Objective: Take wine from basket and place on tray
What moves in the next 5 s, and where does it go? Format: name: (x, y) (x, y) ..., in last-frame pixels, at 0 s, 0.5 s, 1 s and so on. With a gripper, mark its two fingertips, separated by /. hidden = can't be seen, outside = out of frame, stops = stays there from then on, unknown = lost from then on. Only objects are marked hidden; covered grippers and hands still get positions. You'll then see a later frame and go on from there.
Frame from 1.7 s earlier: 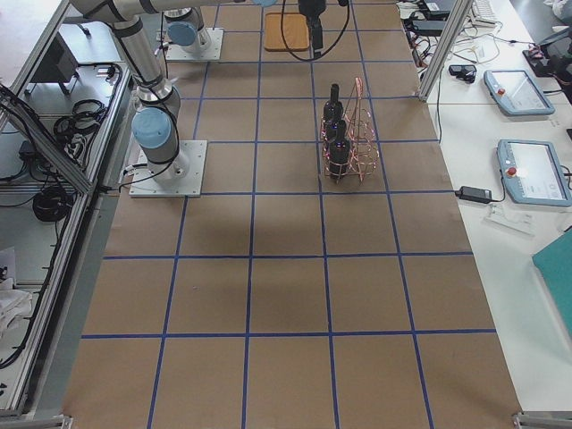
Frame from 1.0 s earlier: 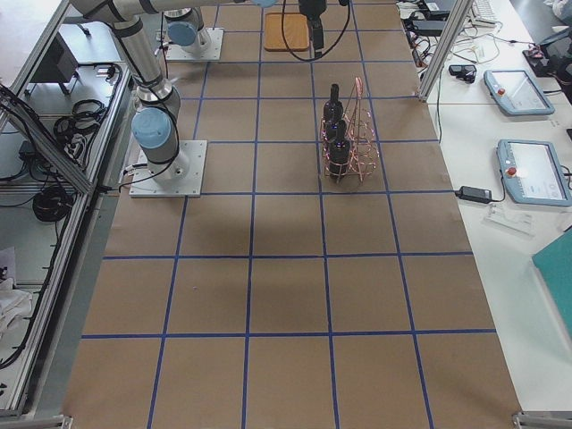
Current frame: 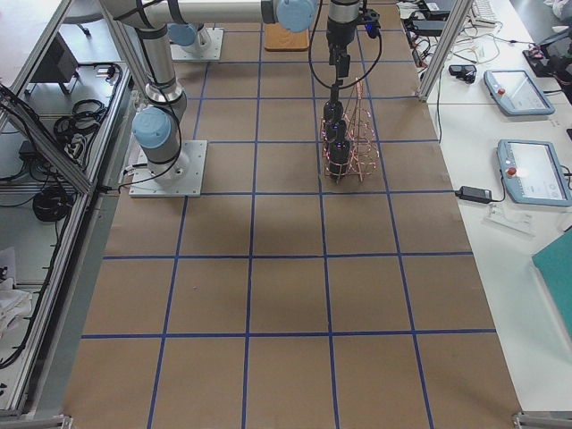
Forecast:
dark wine bottle: (336, 133) (336, 133) (336, 133) (336, 133) (334, 121) (332, 107) (318, 94) (302, 82) (293, 71) (295, 61) (297, 56)
right gripper: (342, 78)/(340, 72) (344, 101)/(338, 96) (343, 111)/(337, 106) (340, 112)/(336, 108) (338, 95)/(334, 92) (336, 77)/(333, 74) (321, 66)/(318, 63) (303, 56)/(302, 52) (293, 46)/(292, 43) (294, 38)/(293, 35) (295, 33)/(294, 29)

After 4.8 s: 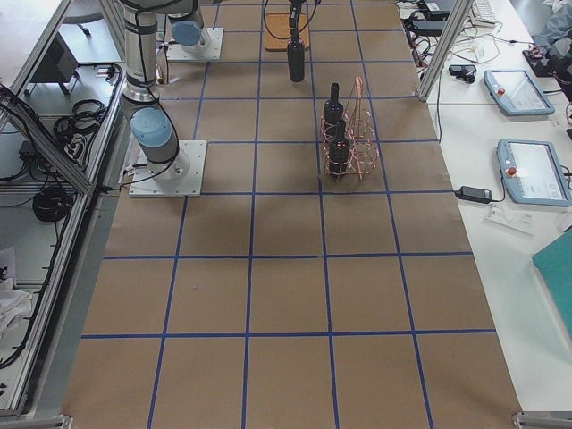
right gripper: (295, 33)/(294, 30) (295, 33)/(295, 28) (296, 33)/(296, 27) (300, 37)/(301, 31) (307, 43)/(307, 37) (312, 48)/(312, 43) (311, 52)/(311, 47) (310, 54)/(310, 49) (311, 53)/(311, 48) stops
left gripper: outside outside outside outside outside outside outside (301, 20)/(301, 15) (302, 29)/(302, 24) stops

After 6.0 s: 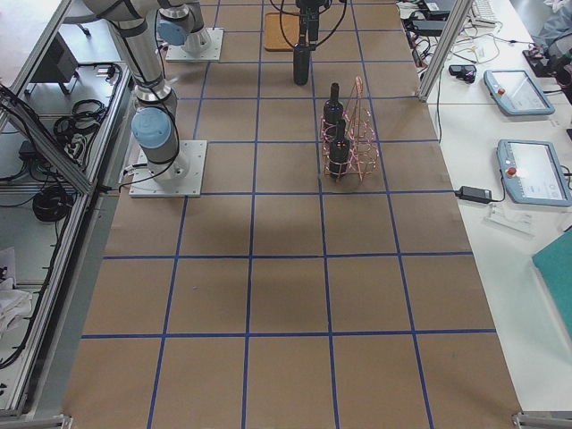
dark wine bottle: (302, 58) (306, 42) (307, 29) (300, 21) (293, 14) (287, 8) stops
left gripper: (303, 33)/(303, 30) (307, 18)/(307, 14) (310, 7)/(310, 4) outside outside outside outside outside outside outside outside

